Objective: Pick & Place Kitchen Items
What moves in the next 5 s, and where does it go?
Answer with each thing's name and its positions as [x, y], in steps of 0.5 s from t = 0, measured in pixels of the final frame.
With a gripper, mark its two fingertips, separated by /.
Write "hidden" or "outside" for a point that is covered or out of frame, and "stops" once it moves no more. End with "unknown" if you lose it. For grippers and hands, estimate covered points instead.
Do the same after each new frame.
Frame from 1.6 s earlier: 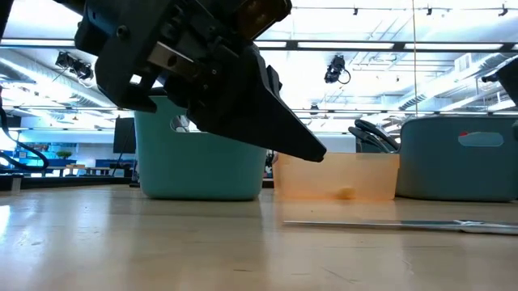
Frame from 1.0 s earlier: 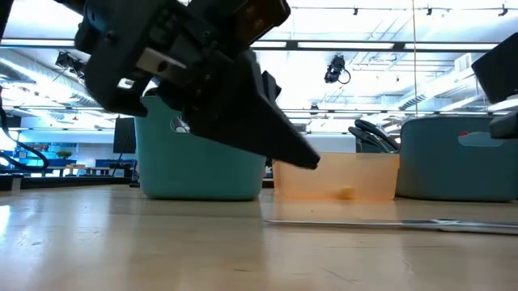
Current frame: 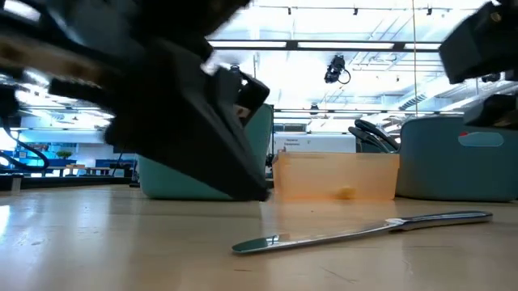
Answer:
silver table knife: [372, 230] [372, 230] [373, 230] [374, 229] [376, 228] [377, 227] [377, 227] [378, 227] [381, 228] stops
robot's left gripper: [260, 194]/[259, 194] [252, 178]/[251, 179] [284, 129]/[283, 129] [260, 126]/[259, 126] [252, 154]/[251, 154] [261, 202]/[260, 202] [263, 195]/[262, 196] [245, 218]/[245, 219] [245, 258]/[245, 258] [226, 277]/[226, 277] [226, 277]/[226, 277]
robot's right gripper: outside [510, 189]/[508, 190] [410, 149]/[408, 150] [402, 197]/[401, 196] [484, 217]/[482, 217] [474, 214]/[472, 214] [474, 214]/[472, 214] [473, 213]/[471, 213] [464, 211]/[463, 211] [509, 176]/[477, 174] outside

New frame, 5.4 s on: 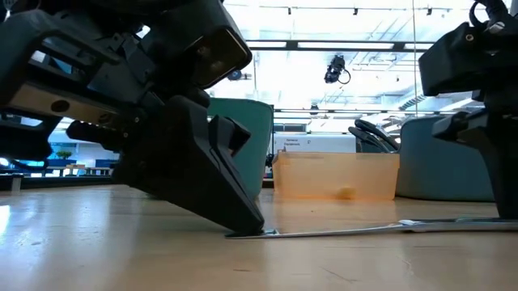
silver table knife: [384, 228] [380, 227] [380, 226] [379, 217] [376, 217] [379, 215] [377, 214] [372, 214] [376, 214] [383, 214] [383, 214]
teal green plastic basket: [203, 149] [203, 149] [203, 149] [203, 149] [203, 149] [205, 149] [209, 150] [216, 151] stops
robot's left gripper: [230, 275]/[229, 276] [239, 269]/[238, 270] [253, 245]/[250, 247] [264, 205]/[261, 206] [284, 183]/[283, 185] [264, 213]/[263, 214] [266, 181]/[266, 181] [269, 191]/[269, 192] [249, 210]/[249, 211] [249, 244]/[249, 245] [249, 247]/[249, 247]
robot's right gripper: outside outside outside/[516, 239] [501, 222]/[495, 220] [490, 219]/[485, 217] [491, 217]/[486, 215] [493, 215]/[488, 213] [484, 211]/[479, 209] [483, 211]/[478, 209] [511, 208]/[489, 203] outside/[501, 213]

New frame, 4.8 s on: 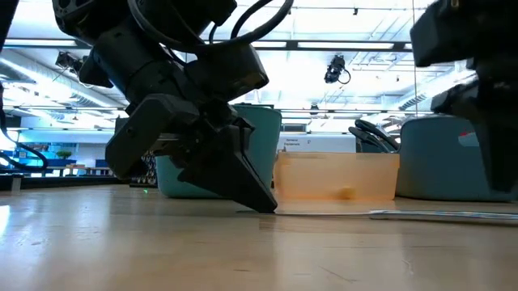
silver table knife: [384, 214] [382, 214] [381, 213] [380, 212] [378, 212] [376, 211] [370, 209] [365, 208] [360, 207] [358, 207] [351, 204]
robot's left gripper: [248, 245]/[248, 246] [253, 247]/[253, 247] [257, 254]/[256, 255] [252, 255]/[251, 255] [252, 255]/[251, 255] [252, 239]/[251, 240] [266, 202]/[263, 208] [275, 194]/[268, 212] [273, 207]/[266, 217] [271, 208]/[270, 210] [273, 167]/[271, 168]
robot's right gripper: outside/[506, 192] outside/[493, 212] [516, 224]/[481, 212] outside/[485, 240] [501, 247]/[485, 242] [500, 244]/[484, 238] [486, 240]/[472, 232] [480, 235]/[466, 227] [472, 231]/[459, 222] [464, 234]/[453, 225] [455, 227]/[445, 218]

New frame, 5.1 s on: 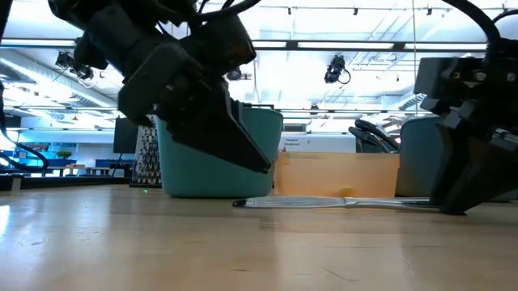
silver table knife: [349, 203] [348, 202] [346, 200] [341, 200] [336, 200] [333, 200] [335, 200] [336, 200] [338, 180] [356, 108] hidden
robot's left gripper: [269, 166]/[266, 168] [265, 178]/[263, 181] [257, 192]/[256, 196] [261, 209]/[260, 216] [256, 216]/[256, 217] [254, 218]/[254, 219] [254, 219]/[254, 219] [253, 220]/[253, 220] [236, 157]/[229, 156] [180, 68]/[179, 67] [154, 71]/[154, 71]
robot's right gripper: [455, 227]/[445, 218] [453, 228]/[443, 217] [447, 224]/[438, 213] [443, 224]/[434, 213] [439, 217]/[433, 211] [431, 181]/[407, 174] [434, 218]/[416, 209] [422, 217]/[419, 216] [437, 218]/[433, 216] [411, 105]/[407, 107] [372, 8]/[370, 11]

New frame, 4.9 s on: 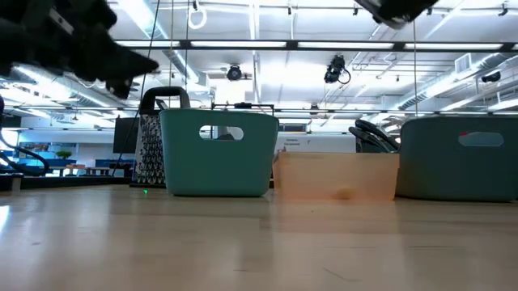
silver table knife: hidden hidden hidden [405, 4] hidden [333, 95] [326, 132] [322, 136] [319, 141] [317, 147] [316, 155]
robot's left gripper: [157, 62]/[157, 61] [155, 82]/[154, 81] [154, 79]/[153, 78] [154, 79]/[153, 78] [154, 79]/[153, 78] [154, 79]/[153, 78] [155, 79]/[154, 78] [155, 79]/[154, 78] [154, 78]/[153, 78] [153, 76]/[152, 75] [152, 74]/[151, 73]
robot's right gripper: [380, 19]/[378, 21] outside outside [406, 37]/[405, 39] [388, 16]/[389, 17] [361, 99]/[362, 100] [362, 127]/[363, 127] [339, 147]/[340, 148] [346, 138]/[348, 138] [346, 146]/[347, 146] [349, 170]/[350, 170]

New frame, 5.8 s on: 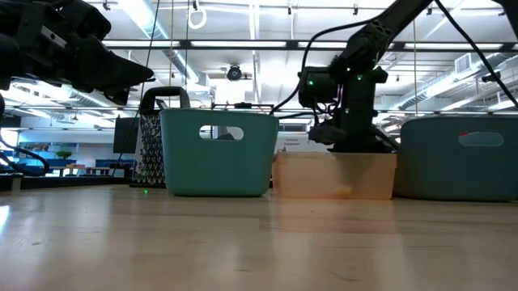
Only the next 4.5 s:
robot's left gripper: [152, 74]/[151, 73] [152, 74]/[151, 73] [153, 74]/[152, 73] [156, 66]/[155, 65] [182, 20]/[182, 20] [178, 35]/[178, 35] [137, 17]/[137, 17] [131, 37]/[131, 37] [131, 49]/[131, 49] [131, 54]/[130, 53]
robot's right gripper: [345, 191]/[347, 191] [341, 192]/[347, 192] [330, 137]/[335, 139] [346, 17]/[346, 18] outside outside outside [420, 28]/[420, 28] [411, 52]/[411, 52] [407, 57]/[406, 58]

